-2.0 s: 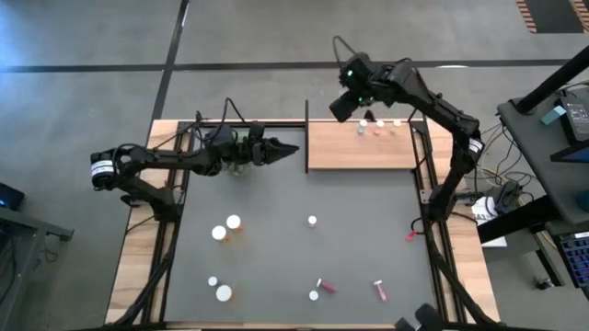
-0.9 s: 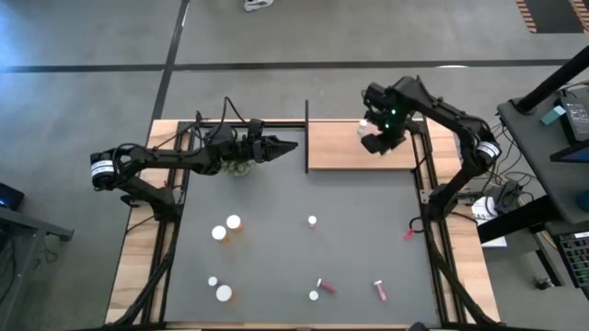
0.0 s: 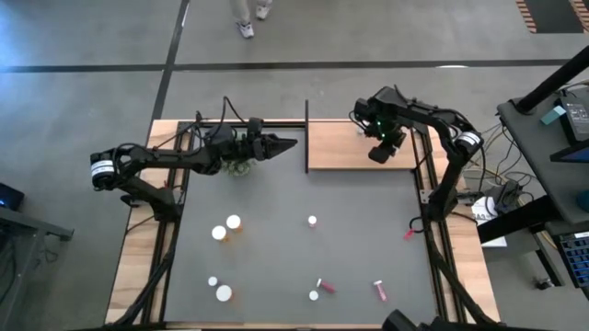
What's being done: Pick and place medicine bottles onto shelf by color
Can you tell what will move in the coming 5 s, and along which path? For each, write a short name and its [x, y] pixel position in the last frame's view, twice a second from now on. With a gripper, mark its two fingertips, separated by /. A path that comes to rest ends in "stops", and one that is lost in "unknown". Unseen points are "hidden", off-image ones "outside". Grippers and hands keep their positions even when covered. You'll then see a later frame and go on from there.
robot's right gripper: [394, 156]/[397, 151] [387, 153]/[390, 149] [386, 152]/[389, 148] [391, 149]/[395, 145] [393, 148]/[396, 143] [396, 146]/[398, 141] [401, 147]/[403, 142] [399, 146]/[401, 141] [397, 145]/[400, 141] stops

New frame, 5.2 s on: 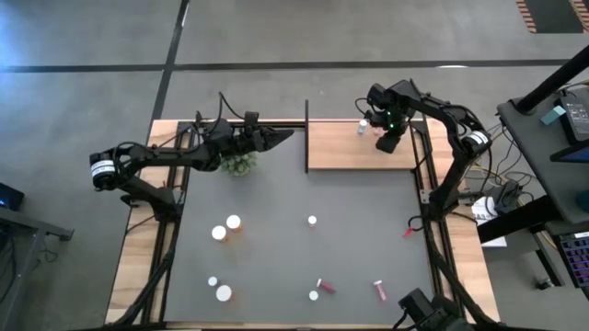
robot's left gripper: [293, 130]/[292, 131] [293, 130]/[292, 131] [293, 130]/[292, 131] [293, 130]/[292, 131] [293, 130]/[292, 131] [293, 130]/[292, 131] [293, 129]/[292, 130] [293, 129]/[292, 130] [297, 148]/[293, 150] [287, 170]/[277, 174] [270, 173]/[258, 177]
robot's right gripper: [393, 145]/[395, 140] [395, 143]/[397, 138] [396, 142]/[398, 137] [396, 142]/[399, 138] [396, 144]/[399, 137] [398, 138]/[402, 130] [395, 128]/[401, 120] [392, 124]/[399, 118] [355, 153]/[360, 145] [327, 203]/[332, 193] [320, 228]/[322, 214]

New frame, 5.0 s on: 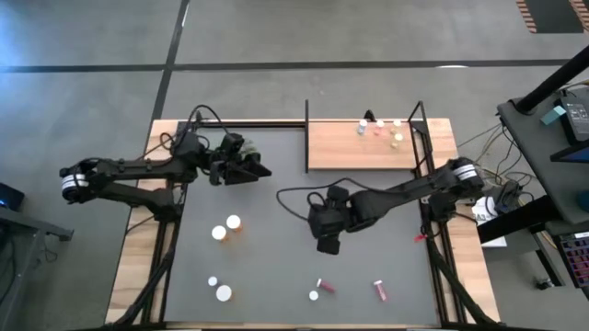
robot's left gripper: [270, 173]/[258, 177] [268, 169]/[256, 173] [272, 169]/[262, 173] [274, 169]/[265, 173] [274, 169]/[265, 173] [275, 170]/[265, 173] [276, 151]/[269, 153] [273, 137]/[268, 139] [272, 132]/[268, 134] stops
robot's right gripper: [320, 228]/[322, 214] [312, 230]/[313, 216] [310, 224]/[312, 211] [311, 223]/[312, 215] [313, 221]/[315, 214] [335, 187]/[337, 181] [351, 168]/[356, 163] [365, 148]/[370, 144] [372, 141]/[377, 137] stops

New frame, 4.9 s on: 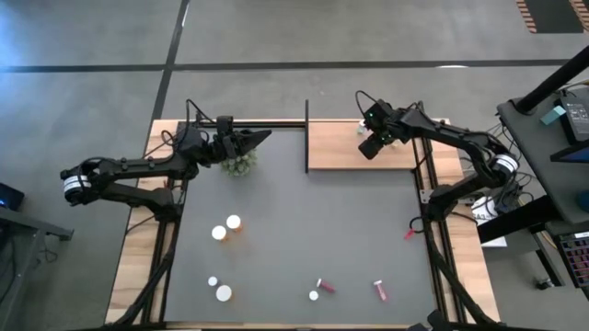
robot's left gripper: [271, 130]/[267, 132] [271, 129]/[267, 131] [271, 129]/[267, 131] [270, 129]/[267, 130] [270, 128]/[267, 130] [270, 128]/[267, 130] [270, 128]/[267, 130] [273, 133]/[267, 136] [281, 165]/[278, 169] [278, 203]/[276, 206] [258, 255]/[265, 253]
robot's right gripper: [373, 141]/[378, 137] [375, 142]/[380, 137] [375, 141]/[380, 137] [374, 140]/[379, 136] [378, 141]/[385, 135] [378, 140]/[384, 135] [377, 132]/[384, 126] [363, 126]/[369, 121] [341, 150]/[348, 145] [336, 172]/[342, 166] [336, 188]/[341, 180]

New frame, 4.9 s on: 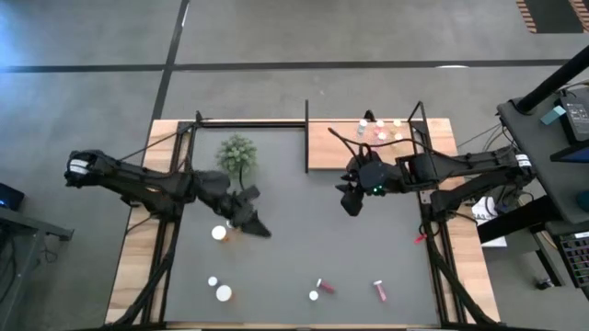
orange pill bottle with white cap: [221, 234] hidden [221, 234] [221, 234] hidden hidden hidden hidden [325, 187] [326, 171] [330, 150]
robot's left gripper: [267, 239]/[271, 238] [214, 282]/[229, 283] [202, 245]/[218, 247] [209, 237]/[224, 242] [213, 231]/[228, 235] [218, 234]/[228, 237] [243, 239]/[254, 242] [290, 214]/[299, 221] [317, 188]/[326, 196] [320, 168]/[328, 177] [324, 139]/[332, 148]
robot's right gripper: [336, 187]/[341, 179] [337, 188]/[340, 179] [337, 188]/[340, 179] [336, 187]/[339, 178] [335, 187]/[338, 178] [335, 187]/[339, 178] [340, 186]/[344, 177] [350, 187]/[353, 178] [343, 187]/[346, 177] [339, 185]/[341, 175] [347, 163]/[352, 154]

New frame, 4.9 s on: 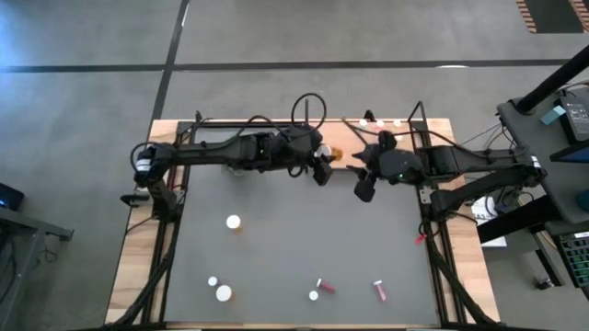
orange pill bottle with white cap: [330, 153] [329, 141] [327, 148] [324, 154] [321, 154] [326, 151] [330, 150] [332, 150] [334, 149] [339, 143] [343, 138]
robot's left gripper: [325, 145]/[333, 154] [325, 135]/[332, 142] [324, 141]/[330, 149] [322, 147]/[327, 155] [316, 148]/[321, 156] [321, 143]/[326, 151] [327, 144]/[332, 151] [327, 147]/[332, 154] [330, 140]/[336, 151] [320, 146]/[327, 158] [304, 145]/[311, 157]
robot's right gripper: [347, 166]/[352, 157] [348, 154]/[354, 146] [343, 160]/[348, 152] [342, 167]/[347, 159] [336, 162]/[344, 150] [331, 162]/[336, 147] [327, 159]/[332, 145] [326, 158]/[330, 148] [331, 156]/[335, 145] [348, 143]/[354, 132] [336, 144]/[343, 136]

